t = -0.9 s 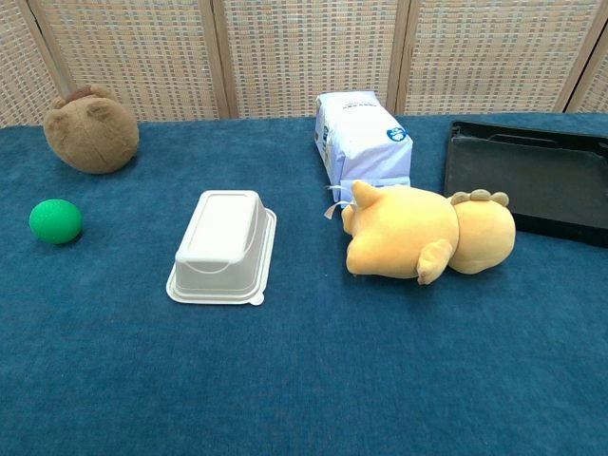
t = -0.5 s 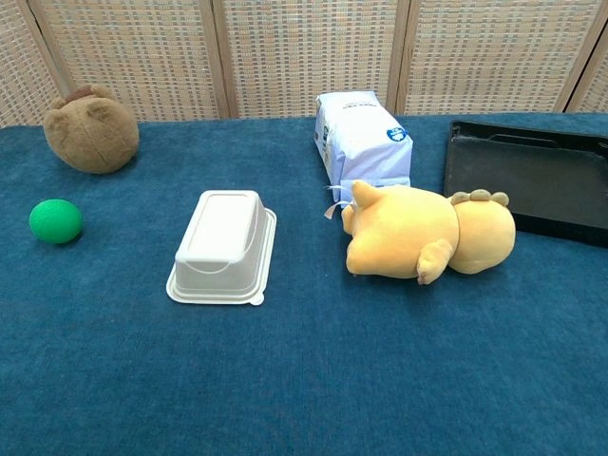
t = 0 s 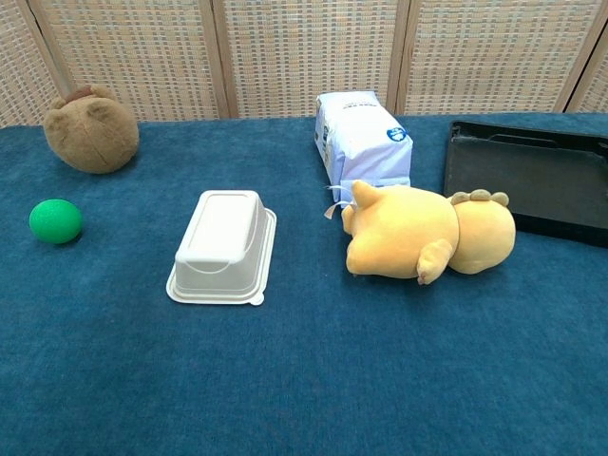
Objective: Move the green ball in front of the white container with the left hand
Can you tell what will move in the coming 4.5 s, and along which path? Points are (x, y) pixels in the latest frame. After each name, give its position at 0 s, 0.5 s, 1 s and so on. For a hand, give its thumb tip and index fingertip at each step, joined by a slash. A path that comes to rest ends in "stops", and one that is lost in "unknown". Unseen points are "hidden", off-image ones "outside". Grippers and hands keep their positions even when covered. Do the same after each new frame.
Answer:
green ball: (55, 221) (55, 221) (55, 221) (46, 199) (98, 210) (150, 287) (186, 313) (194, 322) stops
left robot hand: outside (43, 239)/(84, 171) (53, 243)/(82, 197) (48, 222)/(71, 182) (91, 245)/(131, 190) (138, 325)/(186, 270) (173, 350)/(220, 294) (174, 352)/(234, 290) (142, 309)/(214, 234) outside

